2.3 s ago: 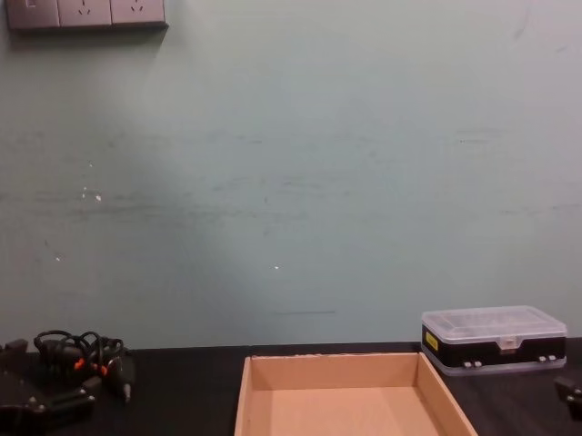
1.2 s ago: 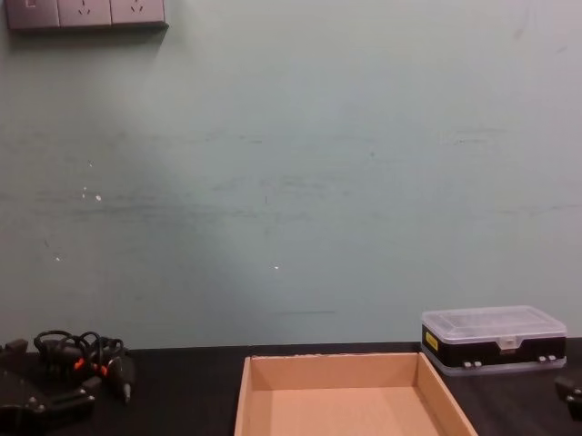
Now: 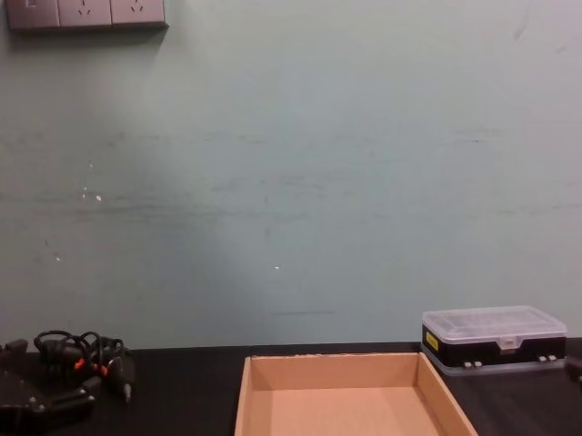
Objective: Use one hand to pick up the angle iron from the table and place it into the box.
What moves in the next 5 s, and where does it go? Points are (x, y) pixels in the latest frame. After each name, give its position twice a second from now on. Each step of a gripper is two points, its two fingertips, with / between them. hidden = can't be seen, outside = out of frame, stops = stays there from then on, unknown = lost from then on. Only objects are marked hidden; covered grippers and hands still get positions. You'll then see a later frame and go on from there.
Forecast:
robot's right gripper: (573, 369)/outside outside outside outside outside outside outside outside outside outside outside/(509, 433)

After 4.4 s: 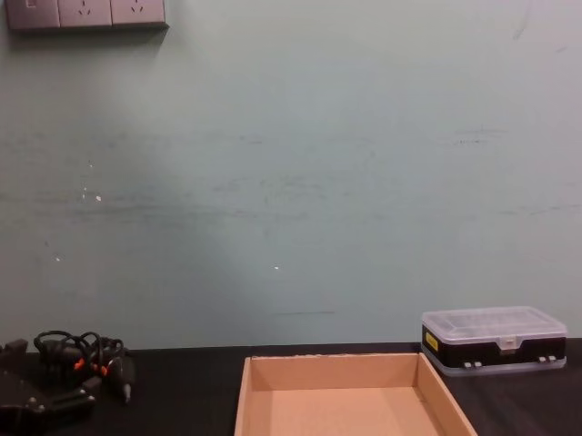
grey metal angle bracket: hidden hidden (486, 358) (432, 362) (417, 387) (404, 408) (403, 415) (402, 423) stops
robot's right gripper: outside outside (437, 334)/(462, 315) (395, 352)/(419, 336) (374, 390)/(396, 372) (371, 405)/(393, 385) (366, 407)/(409, 369) (385, 368)/(435, 330) (389, 376)/(439, 330) outside/(400, 425) outside

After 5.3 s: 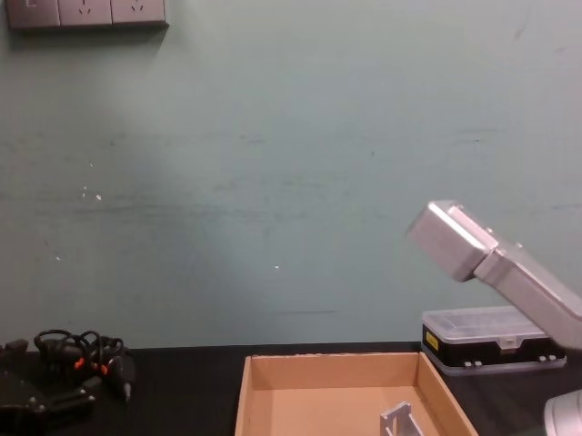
grey metal angle bracket: hidden hidden hidden hidden (342, 434) (348, 395) (343, 383) (332, 417) (341, 427) (350, 431) (350, 431)
robot's right gripper: outside outside outside outside outside (364, 354)/(369, 350) (352, 362)/(356, 358) (338, 398)/(343, 394) (346, 409)/(350, 405) (341, 408)/(365, 385) (339, 385)/(385, 343)

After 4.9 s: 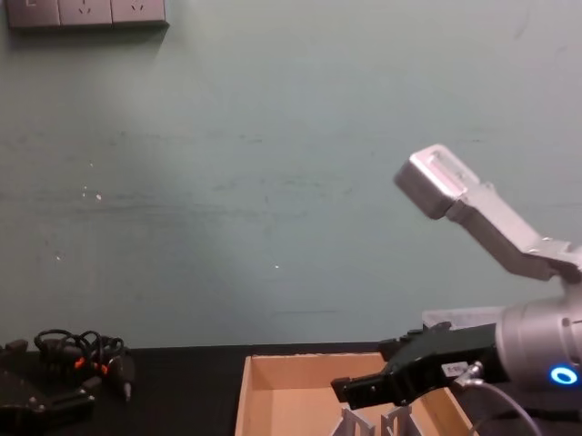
robot's right gripper: (339, 391)/(381, 352) (352, 362)/(401, 318) (382, 381)/(413, 319) outside/(420, 428) outside outside outside outside outside outside outside

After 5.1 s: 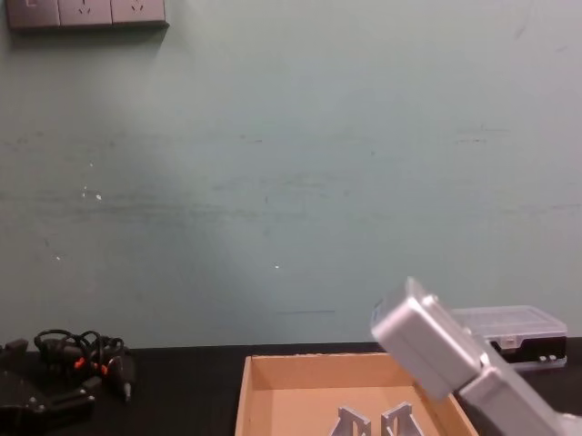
grey metal angle bracket: hidden (337, 406) (354, 382) (379, 346) (367, 367) (368, 380) (371, 404) stops
robot's right gripper: outside outside (371, 349)/(392, 329) (372, 340)/(394, 327) (358, 360)/(381, 349) (358, 375)/(380, 363) (353, 386)/(377, 372) (340, 375)/(386, 345) (364, 342)/(416, 307) (413, 336)/(468, 293) (420, 339)/(476, 295)

